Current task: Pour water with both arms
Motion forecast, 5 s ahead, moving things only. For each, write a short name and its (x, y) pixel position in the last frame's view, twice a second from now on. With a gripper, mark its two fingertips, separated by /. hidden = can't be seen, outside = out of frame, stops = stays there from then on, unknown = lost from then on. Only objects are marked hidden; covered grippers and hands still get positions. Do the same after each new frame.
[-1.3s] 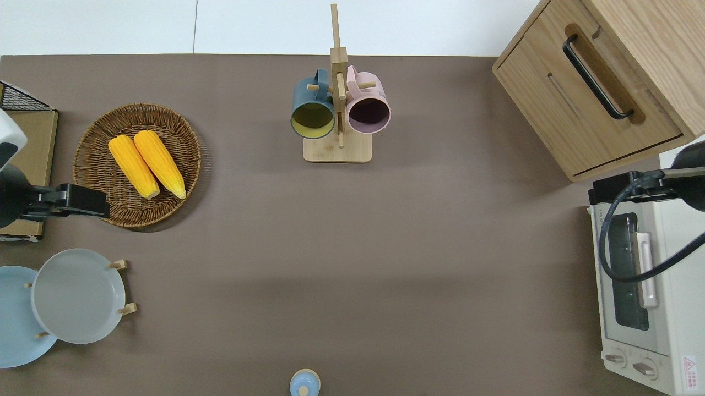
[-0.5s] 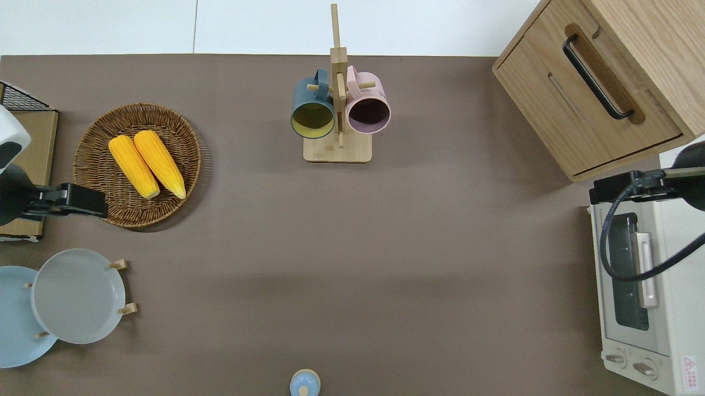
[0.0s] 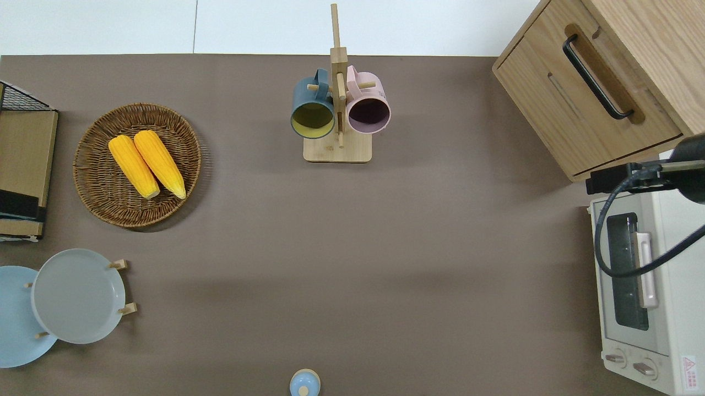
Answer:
pink mug: (368, 103) (368, 103) (368, 103) (368, 103) (368, 103) (368, 103) (368, 103) (369, 99) (370, 95) (373, 93) (379, 91)
right gripper: (590, 175)/(586, 189) (518, 167)/(514, 179) (445, 159)/(442, 170) (376, 151)/(374, 160) (371, 138)/(372, 149) (367, 125)/(369, 139) (370, 119)/(374, 135) (372, 116)/(376, 132) (375, 113)/(378, 128) (379, 109)/(382, 124) (386, 106)/(389, 120)

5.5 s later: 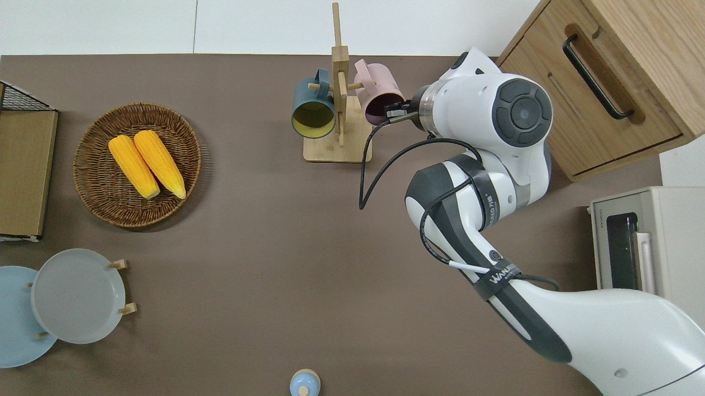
pink mug: (380, 92) (387, 92) (402, 91) (417, 89) (429, 120) (442, 152) (433, 182) (363, 207) (292, 231) (259, 238) (259, 233)
clear bottle with white cap: hidden hidden hidden hidden hidden hidden (20, 209) (69, 224) (119, 240) (151, 248) (162, 251)
left gripper: outside outside outside outside outside outside (21, 187)/(29, 216) (72, 210)/(90, 234) (123, 233)/(151, 252) (155, 244)/(187, 262) (166, 248)/(198, 265)
right gripper: (387, 107)/(390, 121) (394, 106)/(397, 120) (410, 103)/(413, 116) (426, 99)/(430, 112) (438, 125)/(442, 137) (449, 152)/(455, 163) (438, 179)/(445, 189) (367, 204)/(375, 213) (296, 228)/(305, 237) (262, 234)/(272, 243) (255, 227)/(261, 225)

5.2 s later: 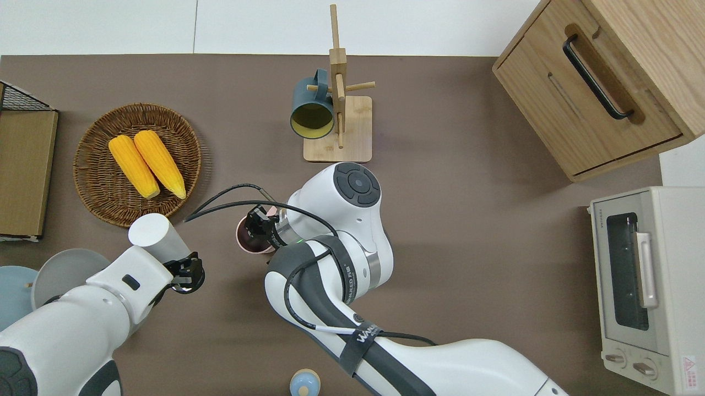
clear bottle with white cap: (165, 252) (193, 260) (221, 267) (232, 279) (236, 282) (236, 281) (239, 277) stops
left gripper: (169, 250)/(201, 266) (192, 260)/(225, 276) (215, 270)/(249, 286) (224, 282)/(258, 296) (227, 285)/(262, 297) (229, 283)/(264, 294) (231, 279)/(266, 288) (233, 273)/(268, 281) stops
right gripper: (252, 224)/(256, 216) (311, 207)/(311, 211) (369, 189)/(367, 207) (468, 176)/(465, 193) (555, 175)/(553, 191) (606, 180)/(603, 195) stops

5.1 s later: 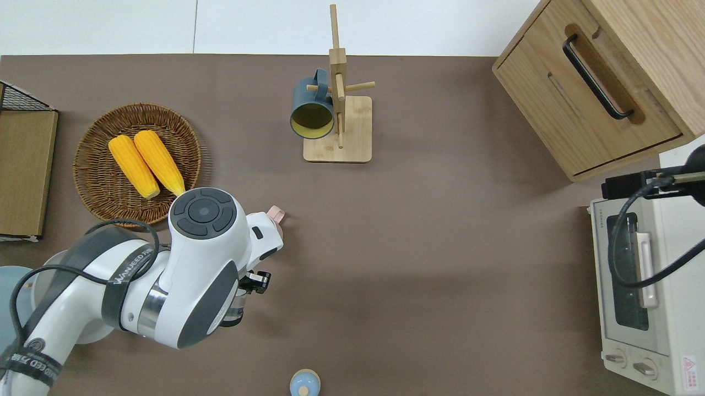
clear bottle with white cap: (240, 274) (239, 274) (239, 273) (239, 273) (238, 271) (237, 269) (236, 266) (159, 222) (81, 179) (23, 145) (2, 130)
left gripper: (232, 273)/(268, 280) (232, 272)/(267, 280) (231, 271)/(267, 279) (231, 270)/(267, 278) (230, 270)/(265, 277) (229, 270)/(264, 278) (227, 270)/(262, 278) (164, 215)/(193, 232) (96, 166)/(118, 185) (57, 143)/(75, 160) outside

